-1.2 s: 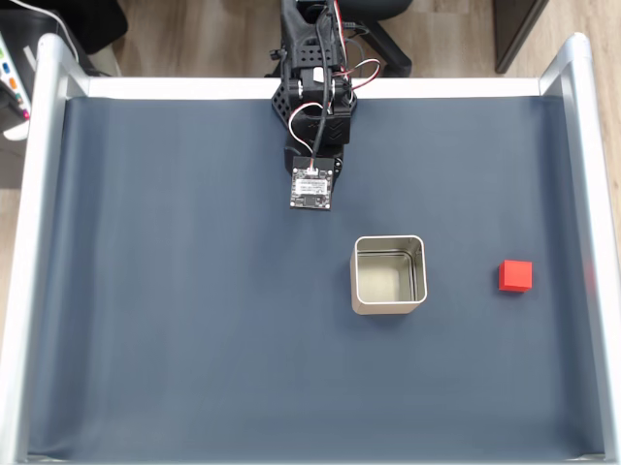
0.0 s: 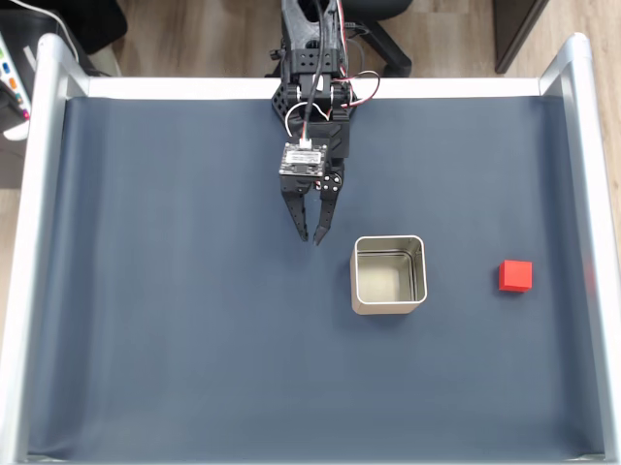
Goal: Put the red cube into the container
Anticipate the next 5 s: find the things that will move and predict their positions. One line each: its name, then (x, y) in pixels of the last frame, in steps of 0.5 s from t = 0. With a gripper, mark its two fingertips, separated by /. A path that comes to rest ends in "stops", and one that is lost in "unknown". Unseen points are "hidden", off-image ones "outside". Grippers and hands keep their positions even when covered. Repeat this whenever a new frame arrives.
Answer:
red cube: (515, 276) (515, 276) (515, 276) (515, 276) (515, 276) (515, 276) (515, 276) (513, 280) (489, 274) (464, 268) (429, 267)
gripper: (309, 244)/(310, 244) (339, 251)/(340, 251) (438, 252)/(439, 252) (487, 253)/(520, 240) (490, 271)/(532, 261) (492, 275)/(534, 268) (494, 277)/(531, 271) (496, 275)/(514, 272) (486, 292)/(505, 288) (470, 280)/(490, 273) (400, 260)/(421, 255)

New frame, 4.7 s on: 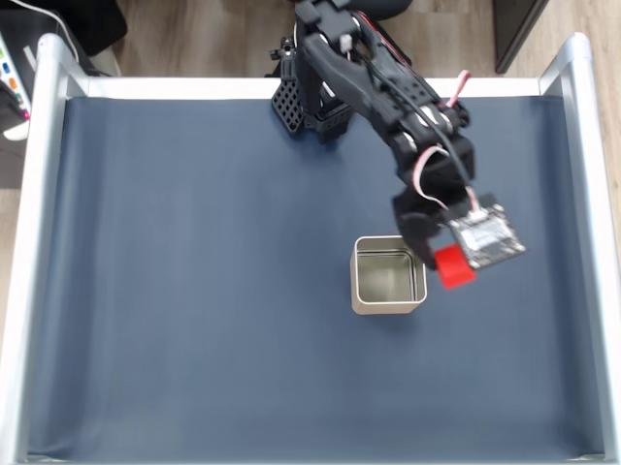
red cube: (454, 265) (413, 268) (395, 270) (393, 272) (392, 273) (390, 275) (389, 273) (387, 271) stops
gripper: (438, 269)/(459, 262) (386, 265)/(407, 261) (382, 273)/(402, 269) (380, 273)/(400, 270) (381, 274)/(400, 271) (379, 271)/(403, 267) (378, 271)/(407, 266) (390, 272)/(390, 272) (347, 262)/(347, 262) (319, 245)/(319, 245) (316, 233)/(316, 233)

